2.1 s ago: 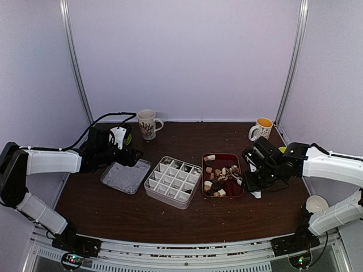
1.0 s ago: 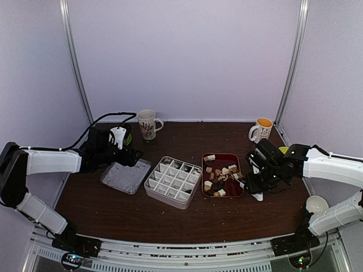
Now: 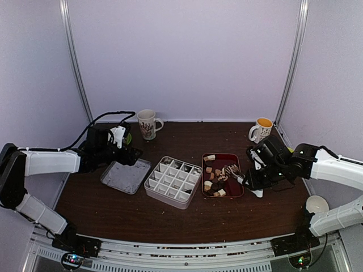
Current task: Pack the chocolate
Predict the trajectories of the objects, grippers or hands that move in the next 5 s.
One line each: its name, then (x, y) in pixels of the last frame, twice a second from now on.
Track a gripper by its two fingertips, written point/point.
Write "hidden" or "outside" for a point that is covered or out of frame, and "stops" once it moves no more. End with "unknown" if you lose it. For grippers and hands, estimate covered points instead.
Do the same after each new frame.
metal tongs with white handles: (243, 181) (242, 181) (241, 181) (234, 179) (208, 182) (195, 186) (192, 185) (191, 182) (194, 175) (199, 167) (211, 161)
tan chocolate piece: (229, 171) (227, 170) (225, 170) (216, 167) (184, 172) (171, 178) (170, 178) (170, 180) hidden hidden hidden
robot's left gripper: (128, 146)/(142, 153) (128, 146)/(142, 153) (128, 146)/(142, 153) (128, 146)/(142, 153) (128, 146)/(142, 153) (128, 146)/(142, 153) (128, 146)/(142, 153) (128, 146)/(142, 153) (124, 145)/(141, 152) (122, 150)/(137, 155) (126, 160)/(140, 166)
robot's right gripper: (244, 183)/(250, 182) (243, 184)/(250, 183) (242, 183)/(248, 182) (235, 182)/(241, 182) (211, 186)/(216, 185) (198, 190)/(203, 188) (195, 189)/(201, 186) (194, 187)/(201, 183) (194, 179)/(200, 176) (203, 172)/(209, 169) (213, 167)/(219, 163)

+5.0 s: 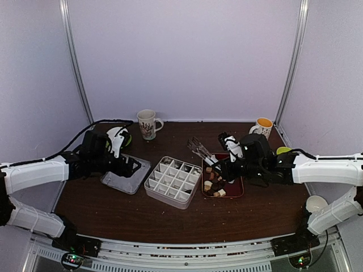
metal tongs with white handles: (211, 161) (213, 160) (215, 158) (216, 156) (216, 156) (216, 156) (216, 156) (216, 156) (216, 155) (222, 156) (239, 171)
robot's left gripper: (126, 159)/(140, 165) (128, 168)/(141, 174) (134, 172)/(145, 177) (145, 173)/(153, 175) (149, 173)/(156, 175) (151, 175)/(152, 175) (146, 168)/(147, 168) (145, 164)/(146, 165) (147, 164)/(147, 164) (147, 165)/(148, 166) (147, 169)/(148, 169)
robot's right gripper: (212, 167)/(219, 164) (215, 167)/(221, 163) (218, 166)/(224, 163) (218, 163)/(224, 160) (218, 164)/(224, 160) (218, 164)/(224, 160) (218, 164)/(224, 160) (218, 163)/(224, 160) (218, 163)/(224, 160) (224, 164)/(230, 161) (240, 175)/(247, 172)

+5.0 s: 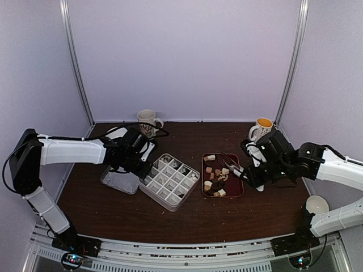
metal tongs with white handles: (240, 172) (251, 178) (250, 178) (250, 176) (249, 175) (248, 173) (242, 169) (218, 171) (193, 174) (179, 173) (178, 168)
brown chocolate piece: (236, 170) (236, 170) (236, 170) (236, 170) (235, 169) (235, 166) (227, 161) (200, 163) (172, 166) (158, 168) (160, 169)
robot's left gripper: (148, 170)/(148, 170) (151, 171)/(154, 173) (144, 156)/(155, 159) (139, 154)/(150, 158) (137, 153)/(149, 157) (137, 152)/(148, 156) (137, 152)/(147, 156) (130, 156)/(140, 158) (120, 159)/(130, 159) stops
robot's right gripper: (241, 177)/(248, 173) (251, 182)/(258, 179) (250, 181)/(257, 179) (251, 177)/(258, 175) (249, 176)/(257, 174) (249, 177)/(255, 175) (247, 169)/(253, 168) (218, 169)/(223, 168) (188, 179)/(193, 177) (181, 176)/(186, 174) (180, 173)/(186, 171)

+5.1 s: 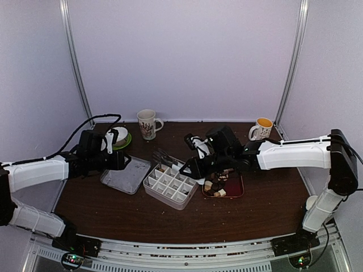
metal tongs with white handles: (178, 167) (181, 162) (199, 162) (219, 167) (227, 169) (243, 172) (245, 175) (243, 177) (239, 178) (236, 177) (234, 172)
white chocolate cube: (225, 171) (225, 171) hidden hidden (225, 171) (225, 171) (225, 171) (225, 171) (223, 170) (219, 168) (214, 163)
robot's left gripper: (121, 159)/(130, 159) (127, 164)/(134, 164) (135, 178)/(140, 178) (139, 179)/(143, 180) (138, 179)/(143, 180) (137, 173)/(142, 175) stops
robot's right gripper: (180, 172)/(186, 170) (183, 167)/(189, 165) (205, 167)/(211, 165) (223, 172)/(230, 169) (229, 174)/(236, 171) (244, 176)/(252, 172) (246, 178)/(254, 174) (243, 180)/(251, 177) (239, 180)/(247, 177) (238, 181)/(245, 179) (239, 176)/(245, 173)

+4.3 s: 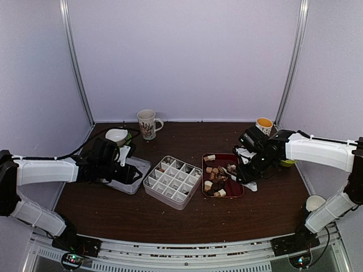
metal tongs with white handles: (238, 178) (235, 174) (233, 170) (219, 184) (209, 195) (208, 196) (207, 195) (207, 194) (208, 193) (218, 173) (232, 171)
white chocolate cube: (222, 170) (217, 165) (212, 160) (193, 176) (180, 190) (179, 192) (179, 193) (179, 197) stops
robot's left gripper: (136, 173)/(142, 175) (135, 173)/(141, 175) (136, 172)/(142, 174) (136, 172)/(142, 174) (135, 170)/(142, 172) (135, 170)/(141, 172) (135, 170)/(141, 172) (134, 169)/(141, 171) (134, 169)/(141, 171) (133, 166)/(140, 168) (128, 152)/(136, 153)
robot's right gripper: (238, 181)/(246, 178) (239, 180)/(245, 177) (237, 175)/(243, 172) (221, 186)/(225, 183) (216, 199)/(219, 195) (214, 200)/(217, 195) (213, 200)/(217, 194) (212, 198)/(216, 192) (213, 198)/(216, 192) (221, 177)/(226, 171) (238, 178)/(244, 173)

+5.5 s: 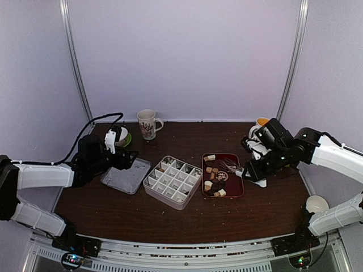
metal tongs with white handles: (242, 173) (245, 175) (247, 173) (247, 173) (246, 172) (244, 172) (242, 169) (230, 158) (213, 172) (205, 183) (199, 189)
cream chocolate block: (231, 168) (231, 168) (231, 168) (231, 167) (231, 167) (230, 167) (227, 164) (207, 150) (185, 167) (177, 181) (172, 188)
robot's right gripper: (243, 176)/(250, 173) (247, 178)/(255, 175) (248, 175)/(257, 173) (247, 173)/(256, 170) (247, 173)/(256, 170) (245, 174)/(253, 171) (244, 173)/(251, 171) (233, 162)/(238, 160) (219, 177)/(223, 173) (210, 192)/(213, 187) (204, 194)/(207, 189)

